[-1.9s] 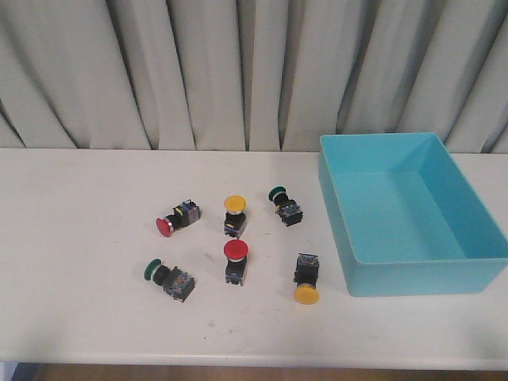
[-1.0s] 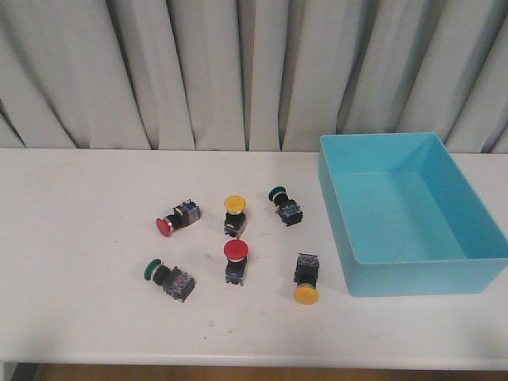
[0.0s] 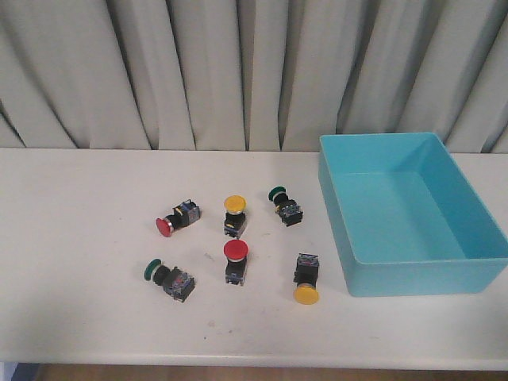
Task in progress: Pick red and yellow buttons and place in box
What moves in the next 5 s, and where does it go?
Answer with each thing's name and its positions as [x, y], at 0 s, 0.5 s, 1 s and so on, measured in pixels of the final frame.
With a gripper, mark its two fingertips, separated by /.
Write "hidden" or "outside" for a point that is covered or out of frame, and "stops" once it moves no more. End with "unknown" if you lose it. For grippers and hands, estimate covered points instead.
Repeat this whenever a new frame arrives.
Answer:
red mushroom push button: [236, 262] [236, 262] [236, 262] [236, 262] [236, 262] [236, 262] [236, 262] [236, 262] [237, 263] [235, 239] [192, 202]
robot's left gripper: outside outside outside outside/[23, 282] [149, 236]/[160, 280] [205, 226]/[208, 264] [225, 232]/[222, 266] [251, 247]/[245, 280] [243, 253]/[237, 281] [237, 247]/[238, 265] [196, 170]/[208, 188]
robot's right gripper: outside outside [499, 306]/outside stops

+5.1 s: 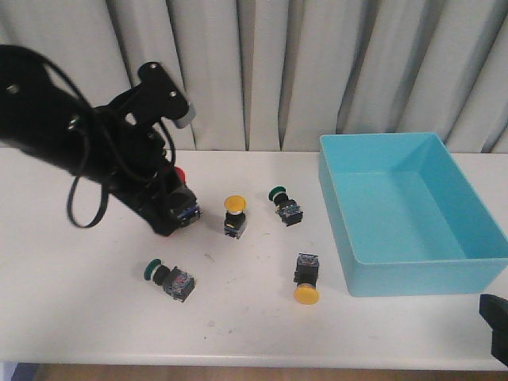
red mushroom push button: [179, 193] [157, 258] [214, 284] [237, 295] [237, 295] [237, 296] [239, 298] [308, 271] [430, 196] [449, 210] [431, 228]
robot's left gripper: [176, 179]/[189, 198] [147, 246]/[161, 268] [235, 275]/[236, 310] [240, 278]/[240, 314] [240, 279]/[240, 315] [241, 280]/[240, 316] [242, 270]/[241, 335] [211, 258]/[216, 316] [191, 254]/[200, 303] [194, 268]/[201, 321] [194, 269]/[201, 321]
robot's right gripper: [497, 309]/outside [462, 336]/[506, 324] [375, 311]/[395, 275] [283, 331]/[284, 278] [249, 328]/[250, 275] [249, 321]/[249, 286] [249, 324]/[249, 289] [317, 306]/[321, 274] [434, 216]/[461, 208] [427, 223]/[449, 221] [407, 249]/[426, 248]

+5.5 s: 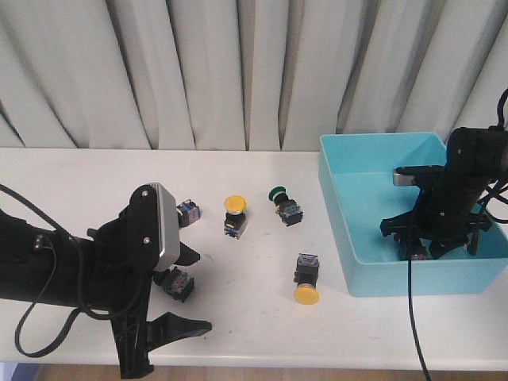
yellow mushroom push button: [235, 217] [235, 217] [235, 217] [235, 217] [235, 217] [235, 217] [235, 217] [235, 217] [235, 215] [226, 197] [188, 162]
robot's left gripper: [194, 269]/[201, 321] [194, 269]/[201, 321] [194, 269]/[201, 321] [195, 273]/[201, 325] [177, 222]/[206, 248] [196, 212]/[223, 231] [219, 205]/[245, 220] [232, 207]/[258, 221] [237, 209]/[252, 217] [231, 189]/[246, 197] [191, 132]/[209, 143]
robot's right gripper: [402, 257]/[426, 256] [404, 211]/[432, 209] [423, 244]/[455, 235] [443, 312]/[476, 300] [443, 311]/[476, 299] [440, 298]/[474, 287] [439, 292]/[473, 281] stops

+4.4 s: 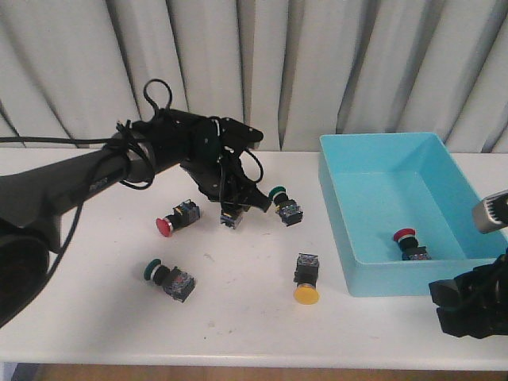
yellow mushroom push button: [232, 206] [200, 157] [134, 188] [106, 248] [179, 280] [229, 304] [238, 314] [245, 318] [251, 316] [256, 315] [334, 261]
robot's left gripper: [234, 197]/[249, 205] [201, 141]/[219, 151] [131, 163]/[152, 178] [100, 234]/[122, 249] [187, 256]/[202, 279] [243, 286]/[247, 321] [252, 302]/[249, 343] [260, 306]/[256, 348] [261, 305]/[257, 347] [263, 287]/[256, 367] [217, 276]/[216, 341]
robot's right gripper: [439, 292]/[473, 281] [439, 292]/[473, 281] [439, 292]/[473, 281] [439, 293]/[473, 282] [410, 312]/[444, 294] [338, 349]/[352, 308] [268, 361]/[270, 301] [249, 356]/[248, 297] [249, 343]/[249, 310] [251, 338]/[251, 307] [315, 322]/[322, 299]

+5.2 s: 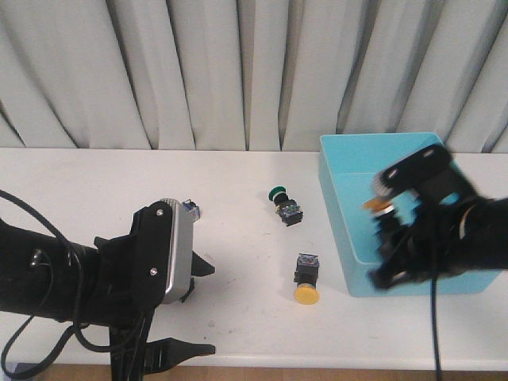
yellow mushroom push button: [387, 225] [422, 191] [392, 194] [381, 205] stops
robot's left gripper: [207, 282]/[206, 342] [206, 283]/[205, 342] [207, 293]/[204, 353] [206, 293]/[204, 353] [206, 293]/[204, 353] [206, 293]/[204, 354] [206, 295]/[203, 356] [205, 300]/[208, 323] [206, 311]/[206, 311] [206, 311]/[206, 311] [86, 242]/[86, 242]
robot's right gripper: [375, 261]/[392, 249] [413, 212]/[432, 210] [378, 204]/[393, 203] [373, 220]/[389, 218] [374, 193]/[397, 191] [419, 199]/[449, 195] [495, 314]/outside outside outside outside outside

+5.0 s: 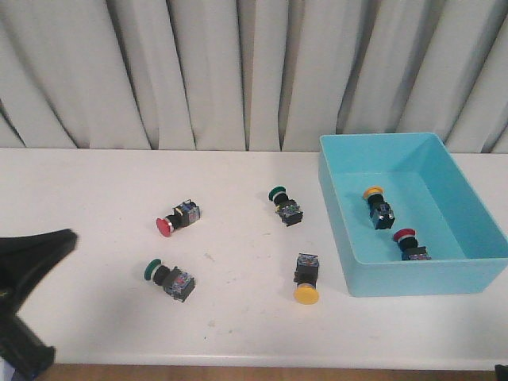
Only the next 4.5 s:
robot's left gripper: [85, 242]/[85, 242] outside outside outside outside stops

